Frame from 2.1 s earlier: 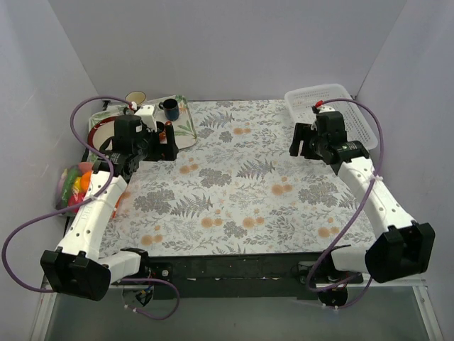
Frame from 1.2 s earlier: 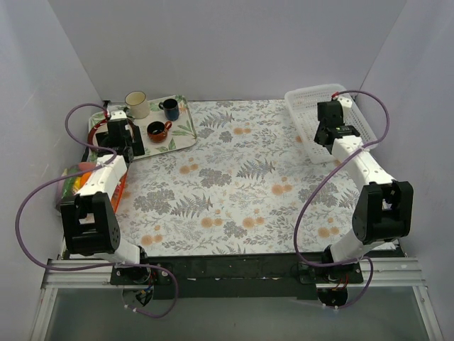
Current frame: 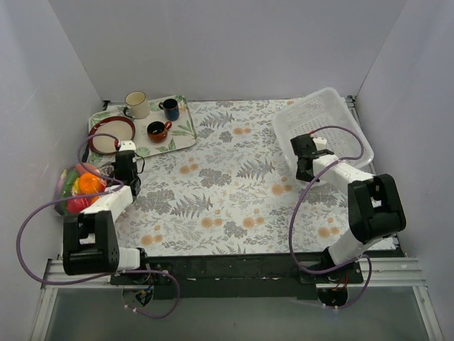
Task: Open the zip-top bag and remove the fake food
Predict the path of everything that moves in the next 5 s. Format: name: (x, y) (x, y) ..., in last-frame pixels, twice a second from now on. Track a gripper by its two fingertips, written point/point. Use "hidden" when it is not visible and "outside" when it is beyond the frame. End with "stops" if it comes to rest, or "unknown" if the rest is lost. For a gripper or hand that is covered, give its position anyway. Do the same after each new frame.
white plastic basket: (323, 134) (289, 149) (266, 161) (266, 161) (266, 161) (266, 161) (267, 165) (270, 176) (270, 176) (266, 181) (262, 188)
clear zip-top bag of fake food: (90, 189) (90, 189) (90, 189) (90, 189) (90, 189) (103, 187) (137, 184) (152, 191) (163, 194) (165, 195) (172, 201)
robot's left gripper: (123, 177)/(123, 177) (135, 174)/(135, 174) (120, 194)/(121, 194) (111, 188)/(118, 189) (115, 192)/(123, 194) (122, 186)/(122, 186) (147, 164)/(147, 164) (148, 174)/(148, 174) (153, 177)/(153, 177) (162, 192)/(162, 192) (166, 191)/(166, 191)
robot's right gripper: (308, 179)/(308, 179) (293, 197)/(293, 197) (283, 163)/(283, 163) (277, 164)/(277, 164) (277, 164)/(277, 164) (280, 170)/(280, 170) (285, 199)/(285, 199) (291, 200)/(291, 200) (255, 179)/(255, 179) (248, 210)/(248, 210) (247, 195)/(256, 193)

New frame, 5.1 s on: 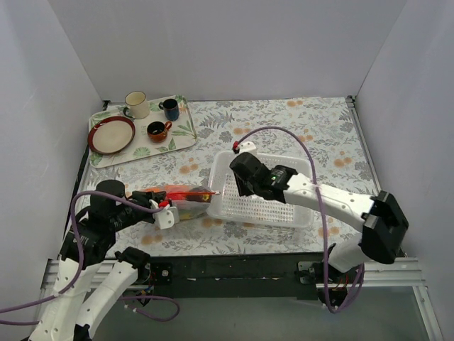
clear zip-top bag of fake food: (174, 202) (174, 204) (174, 204) (174, 204) (174, 204) (174, 204) (174, 205) (169, 209) (164, 211) (162, 213) (160, 214)
robot's left gripper: (166, 192)/(166, 192) (166, 195)/(166, 195) (165, 195)/(165, 195) (166, 194)/(166, 194) (165, 195)/(165, 195) (164, 194)/(164, 194) (175, 175)/(180, 205) (190, 190)/(190, 202) (186, 194)/(186, 199) (181, 191)/(181, 191) (176, 189)/(176, 189)
robot's right gripper: (240, 187)/(248, 184) (223, 195)/(224, 194) (215, 197)/(216, 192) (210, 198)/(212, 190) (211, 199)/(217, 177) (206, 194)/(206, 192) (203, 193)/(204, 192) (192, 197)/(192, 196) (186, 195)/(186, 194) (190, 210)/(193, 178) (197, 214)/(201, 183)

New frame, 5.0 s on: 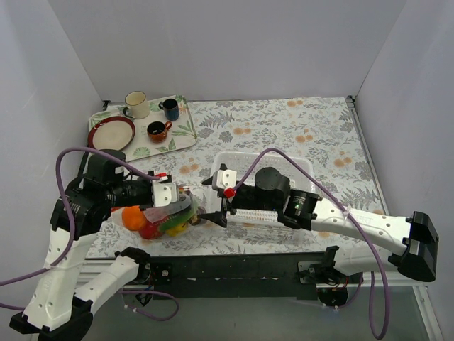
clear zip-top bag of fake food: (160, 214) (161, 216) (162, 217) (168, 221) (176, 224) (179, 224) (179, 224) (181, 223) (183, 222) (181, 221) (177, 219)
robot's left gripper: (176, 189)/(176, 189) (176, 196)/(176, 196) (177, 196)/(177, 196) (178, 198)/(178, 198) (179, 184)/(181, 214) (185, 188)/(185, 196) (184, 192)/(185, 199) (184, 193)/(184, 195) (178, 191)/(178, 193) stops
robot's right gripper: (197, 215)/(202, 184) (189, 208)/(191, 182) (186, 210)/(185, 189) (185, 198)/(185, 196) (184, 201)/(184, 201) (182, 201)/(182, 201) (182, 201)/(182, 201) (184, 198)/(184, 198) (198, 192)/(199, 183) (185, 202)/(187, 176) (174, 199)/(174, 183)

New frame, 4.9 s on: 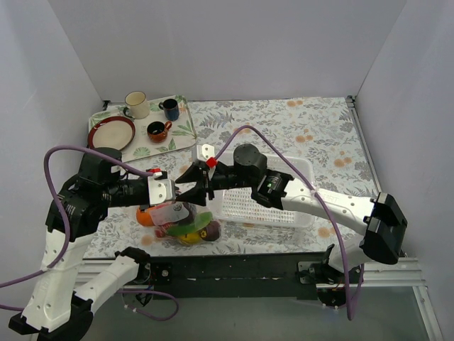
clear zip-top bag of fake food: (177, 219) (176, 219) (189, 218) (212, 220) (227, 223) (224, 226) (222, 229) (221, 231) (220, 230) (208, 222) (181, 203)
small red fake tomato: hidden hidden hidden hidden hidden hidden (206, 218) (205, 222) (203, 223) (196, 216) (169, 200)
robot's left gripper: (180, 190)/(180, 192) (178, 190)/(178, 192) (179, 192)/(179, 194) (174, 198)/(174, 199) (171, 196)/(172, 198) (175, 172)/(185, 199) (181, 183)/(188, 208) (184, 182)/(190, 206) (190, 204)/(191, 212) (189, 202)/(189, 202) (162, 167)/(162, 167)
robot's right gripper: (174, 199)/(175, 182) (174, 194)/(174, 194) (189, 190)/(189, 190) (224, 189)/(224, 189) (237, 194)/(237, 194) (224, 199)/(224, 199) (224, 205)/(224, 205) (222, 209)/(222, 209) (221, 210)/(221, 210) (219, 211)/(219, 209) (217, 209)/(219, 193)

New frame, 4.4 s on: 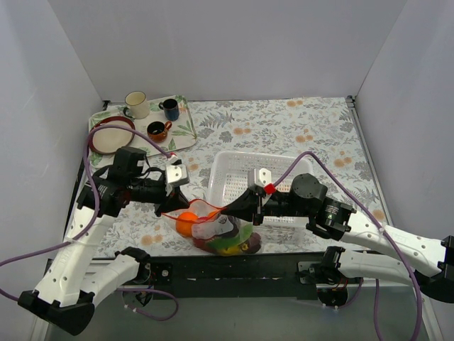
clear zip-top bag of fake food: (216, 227) (188, 209) (161, 190) (149, 171) (159, 172) (162, 181) (163, 186) (165, 190) stops
small red fake tomato: (203, 221) (177, 205) (150, 188) (145, 176) (165, 177) (171, 188) (174, 193) (177, 200) (176, 197) stops
robot's left gripper: (190, 205)/(190, 205) (169, 168)/(169, 168) (150, 164)/(150, 164) (132, 143)/(132, 143) (146, 153)/(146, 153) (165, 179)/(165, 179) (171, 182)/(171, 182) (168, 184)/(168, 184) (166, 189)/(166, 190) (151, 179)/(165, 191) (157, 162)/(170, 173)
robot's right gripper: (220, 210)/(220, 210) (217, 210)/(218, 196) (216, 199)/(220, 192) (208, 194)/(208, 193) (209, 200)/(210, 199) (184, 205)/(186, 202) (172, 205)/(182, 192) (166, 199)/(184, 182) (178, 203)/(196, 187) (178, 209)/(195, 193) (176, 209)/(193, 193)

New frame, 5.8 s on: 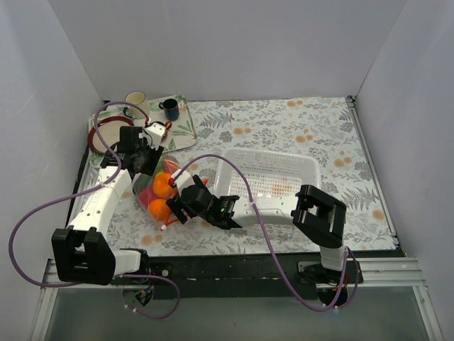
clear zip-top bag of fake food: (167, 192) (168, 192) (169, 193) (170, 195) (170, 196) (172, 197) stops
small red fake tomato: (177, 195) hidden hidden hidden (214, 178) hidden hidden (250, 173) (246, 173) stops
robot's left gripper: (143, 161)/(152, 166) (151, 176)/(160, 181) (154, 182)/(161, 186) (157, 190)/(163, 194) (157, 189)/(162, 192) (161, 170)/(168, 173) (139, 173)/(147, 175) (139, 170)/(147, 171) (144, 178)/(151, 179) (147, 182)/(154, 185) (153, 188)/(159, 191)
robot's right gripper: (176, 209)/(193, 193) (174, 213)/(192, 196) (172, 215)/(188, 197) (182, 216)/(194, 202) (192, 206)/(206, 191) (233, 184)/(256, 172) (220, 190)/(234, 181) (207, 210)/(211, 206) (194, 222)/(197, 218) (177, 221)/(192, 201) (185, 207)/(203, 191)

